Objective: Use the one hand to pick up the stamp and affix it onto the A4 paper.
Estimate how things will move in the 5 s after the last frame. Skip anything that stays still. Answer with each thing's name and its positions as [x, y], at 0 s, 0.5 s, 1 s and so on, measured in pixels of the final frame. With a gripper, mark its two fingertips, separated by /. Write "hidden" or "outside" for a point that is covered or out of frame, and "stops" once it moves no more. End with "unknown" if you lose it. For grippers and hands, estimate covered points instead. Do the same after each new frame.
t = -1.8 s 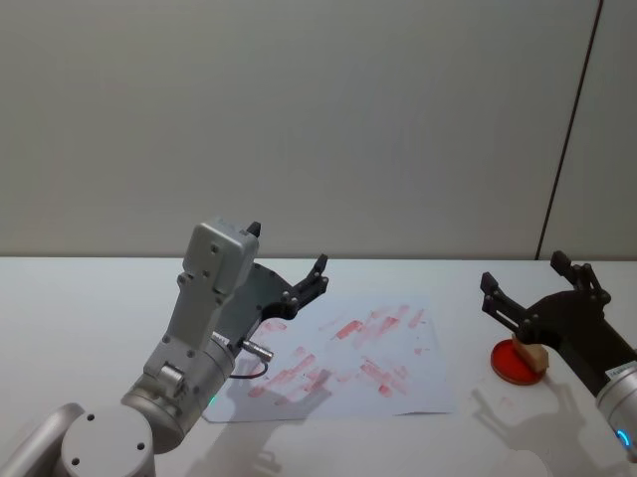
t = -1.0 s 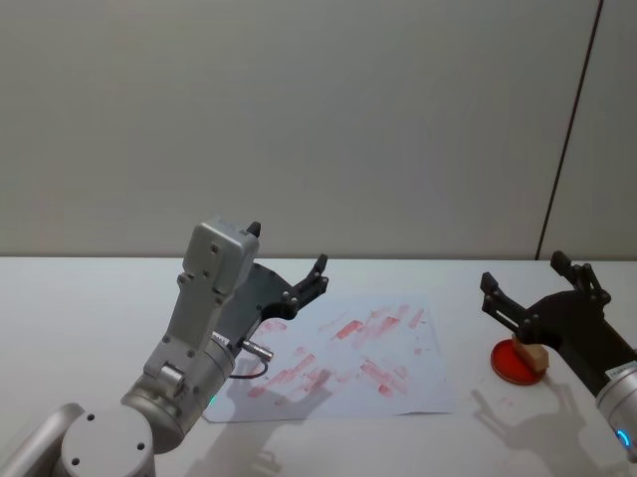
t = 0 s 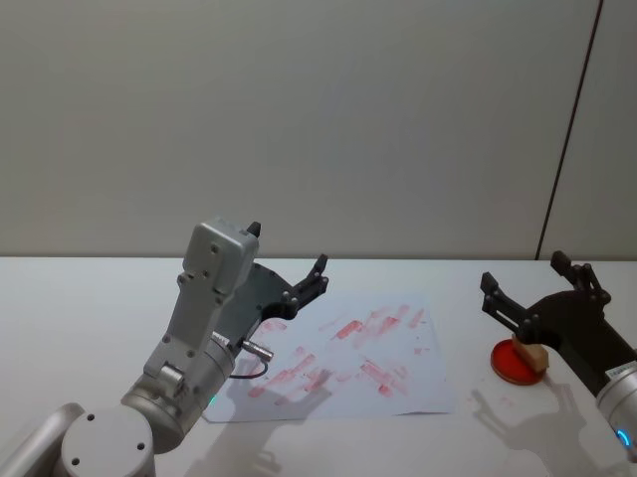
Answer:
wooden stamp: [530, 351] [530, 351] [530, 351] [530, 351] [530, 351] [530, 352] [530, 355] [528, 356] [525, 352] [509, 314] [471, 292]
robot's right gripper: [489, 280]/[554, 259] [509, 310]/[575, 287] [527, 354]/[590, 326] [523, 367]/[582, 337] [518, 364]/[574, 334] [505, 361]/[558, 330] [500, 357]/[542, 332] [506, 352]/[531, 337] [504, 350]/[529, 334] [490, 304]/[517, 290] [448, 273]/[475, 259]

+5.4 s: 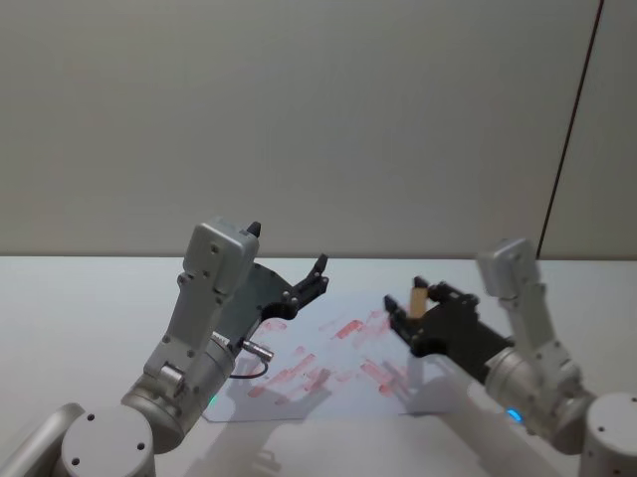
wooden stamp: [418, 305] [383, 341] [378, 360] [381, 368] [382, 365] [374, 334] [384, 294] [445, 296] [504, 310] [525, 329] [532, 341]
robot's right gripper: [388, 302]/[413, 286] [352, 344]/[375, 327] [352, 357]/[375, 342] [359, 369]/[383, 356] [361, 373]/[385, 359] [345, 327]/[369, 314] [355, 286]/[379, 274] [426, 291]/[452, 280] [479, 304]/[506, 295] [500, 322]/[527, 313] [509, 335]/[536, 326]

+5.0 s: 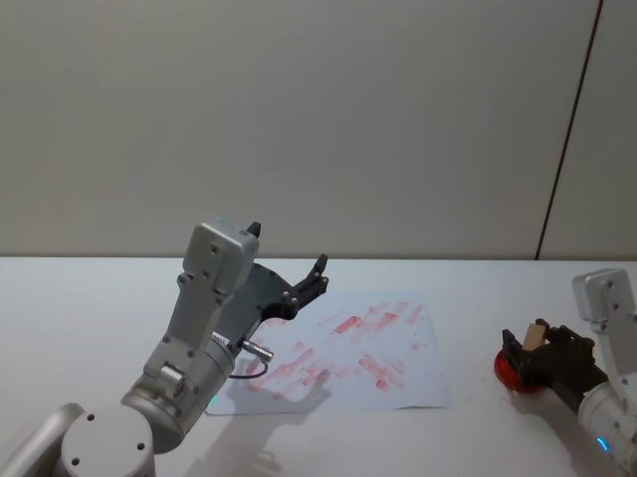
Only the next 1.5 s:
wooden stamp: [532, 341] [532, 344] [538, 354] [538, 354]
robot's right gripper: [509, 335]/[536, 326] [503, 336]/[535, 324] [491, 341]/[547, 321] [490, 340]/[546, 321]

